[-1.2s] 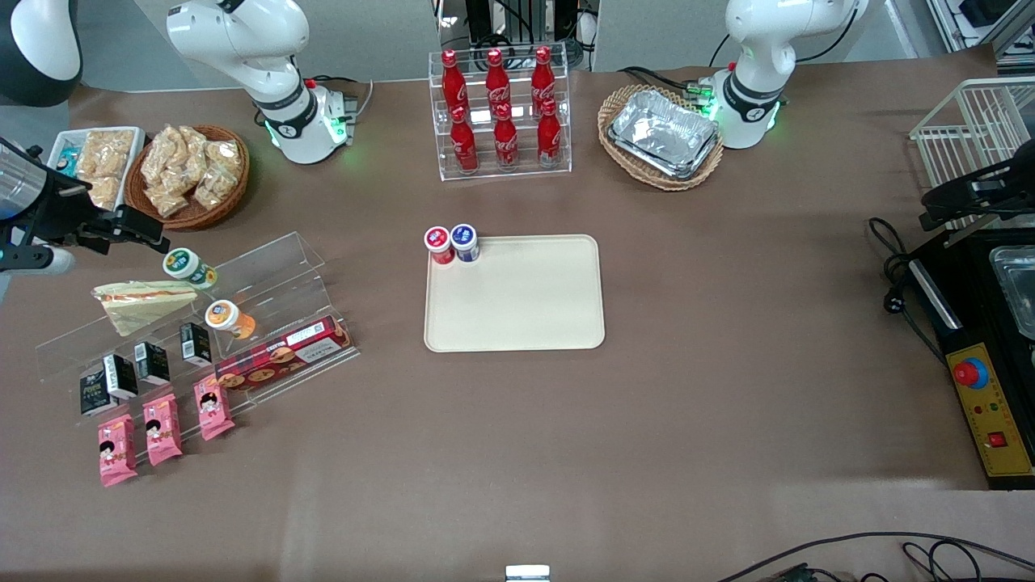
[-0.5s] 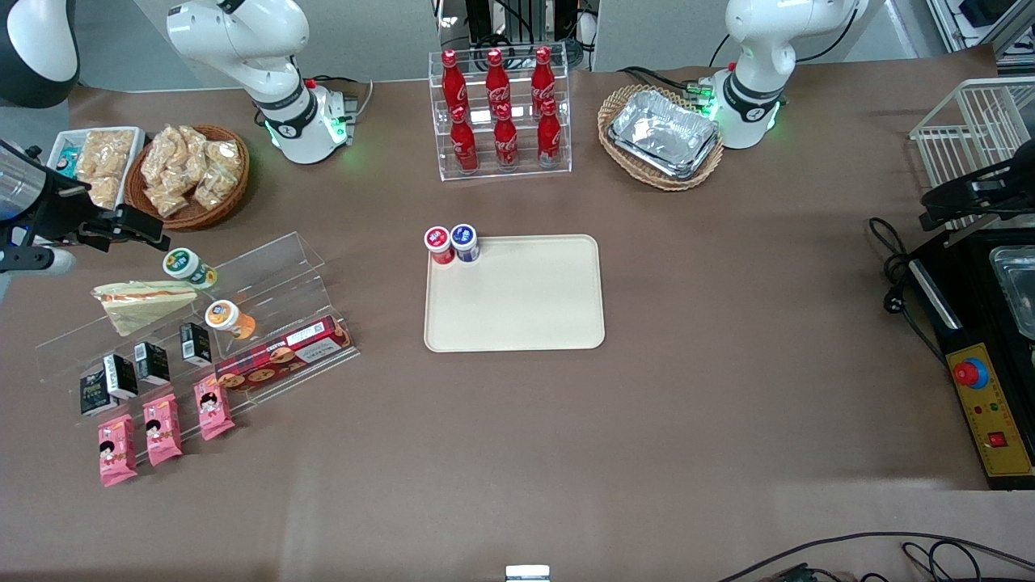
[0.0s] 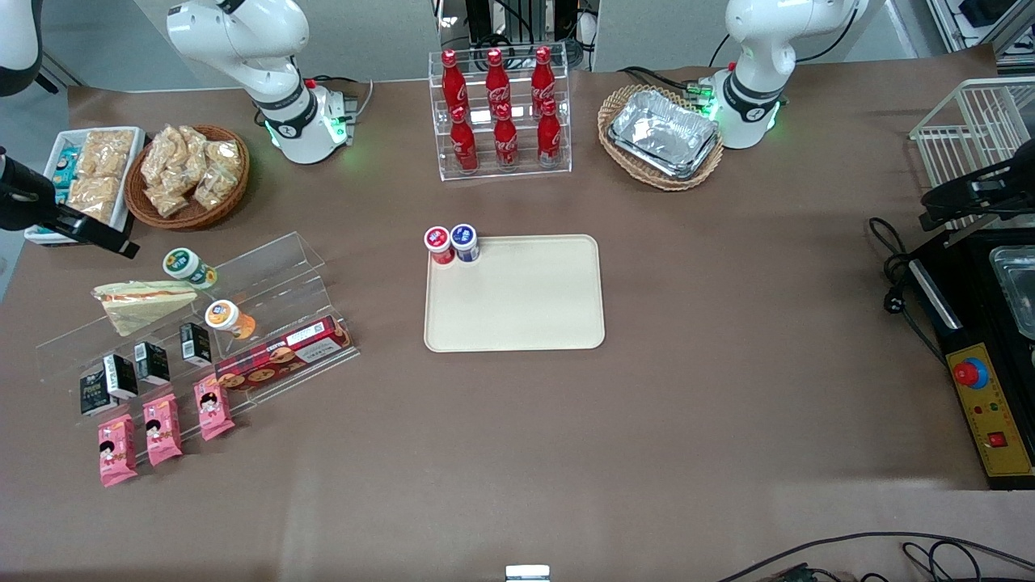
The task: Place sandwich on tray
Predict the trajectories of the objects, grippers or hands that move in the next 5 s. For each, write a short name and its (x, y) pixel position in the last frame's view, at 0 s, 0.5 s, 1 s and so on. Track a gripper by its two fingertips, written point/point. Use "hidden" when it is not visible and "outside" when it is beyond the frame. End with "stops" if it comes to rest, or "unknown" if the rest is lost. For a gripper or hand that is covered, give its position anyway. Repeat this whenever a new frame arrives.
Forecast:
wrapped triangular sandwich: (142, 302) (142, 302) (142, 302) (142, 302) (142, 302) (142, 302) (142, 302) (142, 302) (139, 303) (125, 302) (111, 293)
black gripper: (134, 255)/(137, 247) (122, 279)/(121, 254) (111, 302)/(104, 262) (108, 320)/(98, 269) (125, 325)/(114, 275) (128, 323)/(116, 276) (131, 322)/(118, 276) (141, 317)/(129, 282) (135, 312)/(129, 292) (115, 308)/(108, 294) (98, 298)/(89, 284)

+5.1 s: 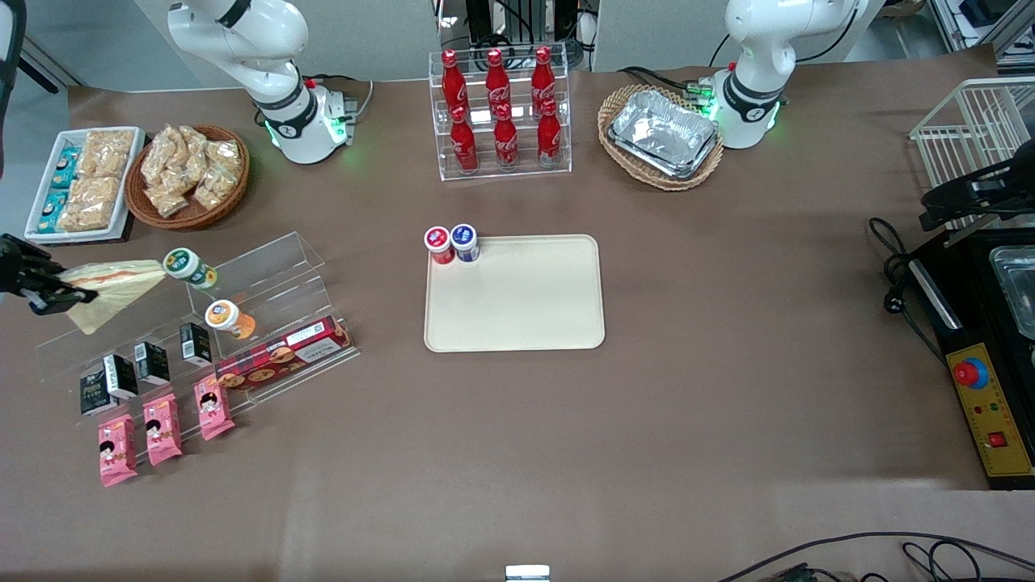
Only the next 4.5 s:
wrapped triangular sandwich: (108, 291) (215, 294) (322, 297) (419, 293) (485, 292) (498, 309) (504, 319) stops
black gripper: (95, 296)/(86, 283) (196, 304)/(197, 291) (297, 313)/(308, 299) (405, 306)/(408, 287) (481, 302)/(477, 283) (494, 320)/(490, 299) (498, 331)/(495, 310) (502, 331)/(499, 310) (504, 342)/(500, 303) (452, 357)/(438, 315)

